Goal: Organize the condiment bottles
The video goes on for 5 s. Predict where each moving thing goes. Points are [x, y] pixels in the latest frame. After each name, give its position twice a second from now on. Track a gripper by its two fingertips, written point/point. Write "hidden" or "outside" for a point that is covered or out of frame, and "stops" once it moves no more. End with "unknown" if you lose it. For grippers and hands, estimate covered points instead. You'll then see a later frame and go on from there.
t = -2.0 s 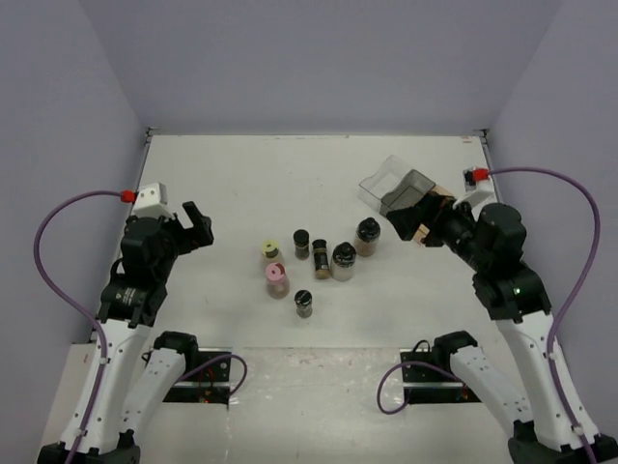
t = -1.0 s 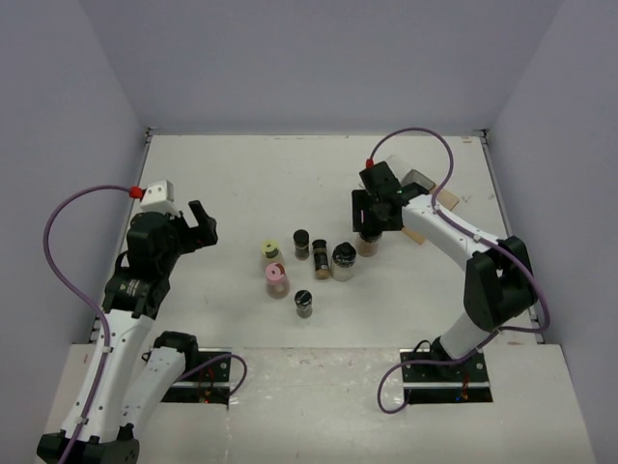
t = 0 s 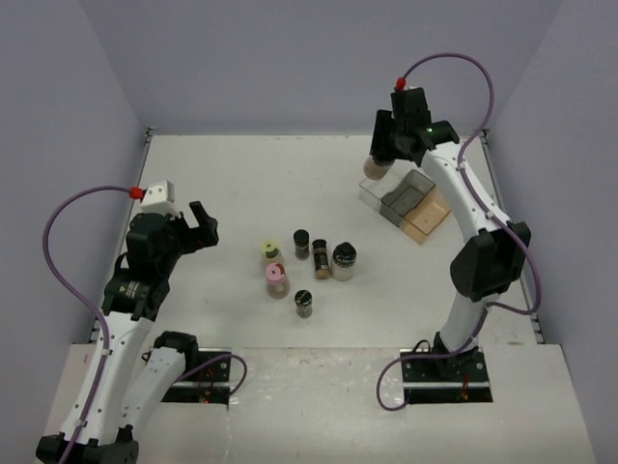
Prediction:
large black-capped jar of brown spice: [380, 160] [388, 168] [390, 169] [391, 170] [391, 170] stops
large black-capped jar of white powder: [343, 262] [343, 262] [343, 262] [343, 262] [344, 260] [348, 256] [351, 251] [372, 200] [380, 180] stops
robot's right gripper: [375, 151]/[395, 153] [382, 158]/[401, 159] [384, 160]/[403, 161] [379, 157]/[410, 159] [325, 213]/[360, 205] [333, 259]/[357, 252] [346, 244]/[366, 239] [377, 160]/[397, 162] [374, 174]/[393, 174] [368, 172]/[397, 173] [362, 206]/[395, 204]

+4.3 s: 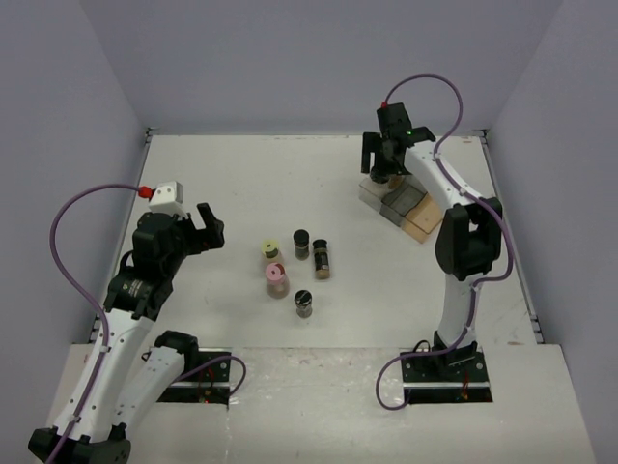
slim spice bottle with black label: [322, 259] [322, 259] [322, 259] hidden hidden [323, 265] [345, 270] [365, 278] [367, 281] [378, 258] [408, 207]
robot's left gripper: [186, 228]/[222, 223] [186, 228]/[222, 223] [247, 203]/[285, 205] [314, 251]/[339, 256] [310, 262]/[329, 264] [320, 267]/[331, 268] [346, 266]/[355, 273] [363, 283]/[368, 295] [364, 287]/[368, 299] [349, 257]/[372, 285] [261, 236]/[300, 242]
robot's right gripper: [368, 172]/[397, 173] [355, 182]/[388, 180] [378, 232]/[410, 233] [398, 232]/[431, 236] [390, 237]/[423, 239] [390, 237]/[422, 239] [379, 247]/[406, 241] [367, 272]/[383, 260] [366, 281]/[372, 274] [372, 266]/[381, 261] [416, 194]/[430, 199]

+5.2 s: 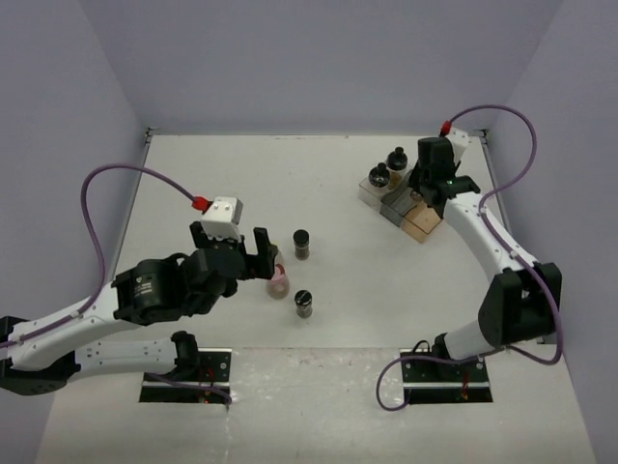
small black-capped dark spice bottle: [301, 245] [301, 245] [301, 245] [301, 245] [301, 245] [301, 245] [301, 245] [303, 242] [305, 237] [388, 196] [411, 186]
robot's left gripper: [235, 242]/[275, 247] [205, 254]/[245, 257] [209, 254]/[249, 259] [206, 254]/[245, 258] [207, 254]/[246, 258] [195, 253]/[236, 250] [192, 253]/[232, 249] [194, 253]/[234, 250] stops
robot's right gripper: [418, 179]/[432, 184] [411, 161]/[424, 166] [415, 170]/[428, 175] [412, 180]/[425, 184] [404, 184]/[428, 190] [331, 199]/[364, 195] [301, 240]/[327, 231] [289, 237]/[311, 228] [300, 241]/[312, 236] [400, 180]/[415, 182] [408, 184]/[422, 187]

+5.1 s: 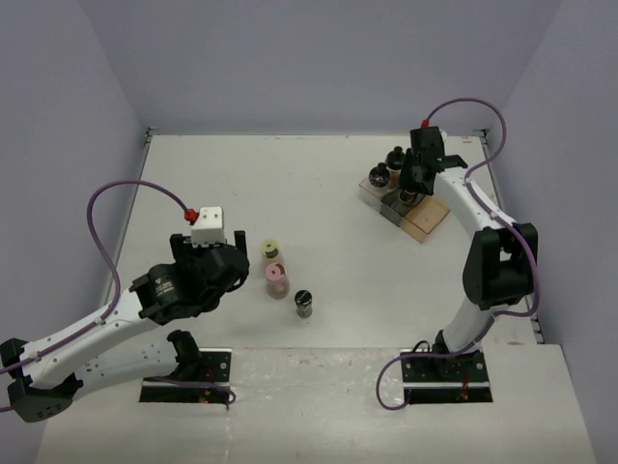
small shaker with shiny black cap: [303, 304] [303, 304] [303, 304] [303, 304] [303, 304] [304, 303] [330, 276] [405, 199] [400, 191] [396, 199] [396, 201]
robot's left gripper: [197, 251]/[237, 249] [195, 251]/[236, 249] [196, 251]/[236, 249] [196, 251]/[236, 248] [171, 253]/[211, 242] [175, 248]/[214, 237] [179, 246]/[219, 236] [182, 245]/[221, 237] stops
robot's right gripper: [405, 186]/[419, 189] [402, 194]/[415, 197] [402, 192]/[415, 195] [397, 183]/[420, 188] [298, 282]/[328, 267] [297, 308]/[317, 295] [318, 277]/[332, 271] [402, 195]/[417, 198] [397, 187]/[411, 189] [392, 198]/[406, 201] [385, 193]/[410, 196]

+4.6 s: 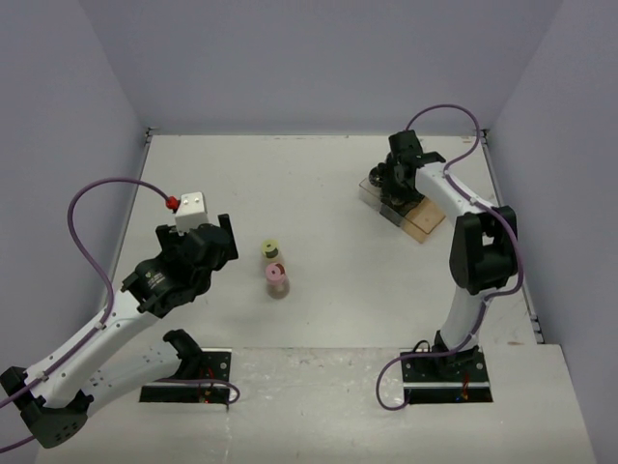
pink-capped bottle: [277, 280] [277, 280] [277, 280] [277, 280] [286, 280] [374, 238] [435, 204] [438, 197] [436, 203] stops
robot's left gripper: [186, 244]/[225, 237] [184, 245]/[223, 237] [158, 247]/[195, 231] [162, 245]/[200, 230] [165, 243]/[202, 230] [166, 242]/[203, 229] [170, 240]/[208, 228] [173, 240]/[211, 228] [175, 240]/[213, 229] [200, 239]/[236, 233] [164, 238]/[202, 226]
robot's right gripper: [390, 198]/[408, 201] [369, 188]/[401, 190] [266, 273]/[296, 255] [268, 280]/[288, 268] [272, 279]/[287, 270] [380, 216]/[398, 218] [447, 191]/[463, 199] [436, 189]/[451, 196] [426, 199]/[449, 209] [393, 168]/[428, 178] [254, 259]/[283, 241]

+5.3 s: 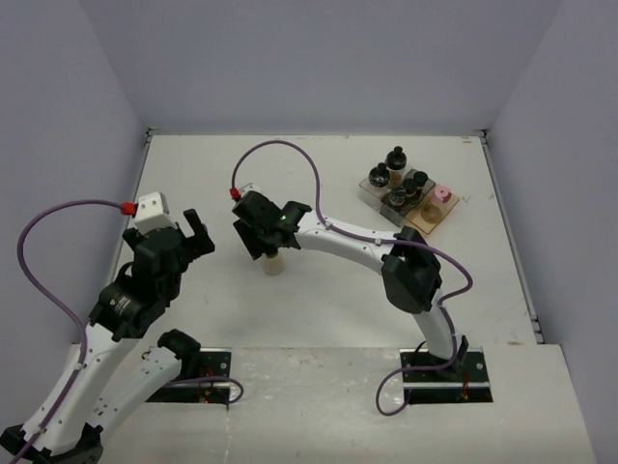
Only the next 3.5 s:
yellow-capped bottle: [272, 258] [278, 259] [336, 241] [418, 214] [426, 212] [424, 215] stops
robot's left gripper: [165, 238]/[204, 226] [168, 239]/[206, 227] [169, 238]/[207, 228] [171, 238]/[209, 228] [172, 237]/[210, 227] [173, 237]/[211, 227] [157, 239]/[194, 225] [149, 239]/[186, 222]
robot's right gripper: [256, 251]/[274, 240] [263, 252]/[277, 243] [347, 215]/[364, 213] [435, 193]/[451, 199] [425, 196]/[440, 201] [419, 195]/[444, 204] [406, 194]/[444, 200] [438, 245]/[478, 250]

